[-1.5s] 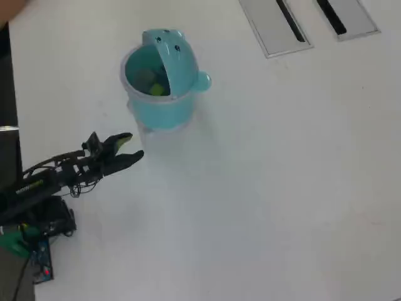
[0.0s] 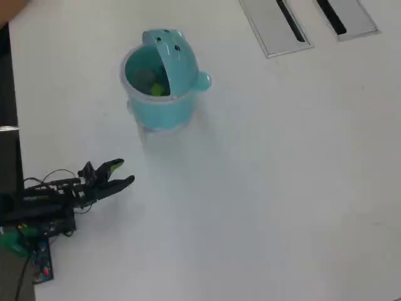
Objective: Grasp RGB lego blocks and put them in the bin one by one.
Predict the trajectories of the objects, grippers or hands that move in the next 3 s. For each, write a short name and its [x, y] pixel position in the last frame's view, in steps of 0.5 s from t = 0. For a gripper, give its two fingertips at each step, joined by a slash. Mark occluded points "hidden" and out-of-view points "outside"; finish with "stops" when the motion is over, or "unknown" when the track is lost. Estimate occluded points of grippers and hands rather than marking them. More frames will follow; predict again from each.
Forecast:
gripper: [126, 161]/[132, 172] [124, 166]/[130, 177] [127, 169]/[132, 181] [131, 175]/[133, 190] [133, 189]/[129, 201] [131, 193]/[123, 203] [130, 192]/[123, 202]

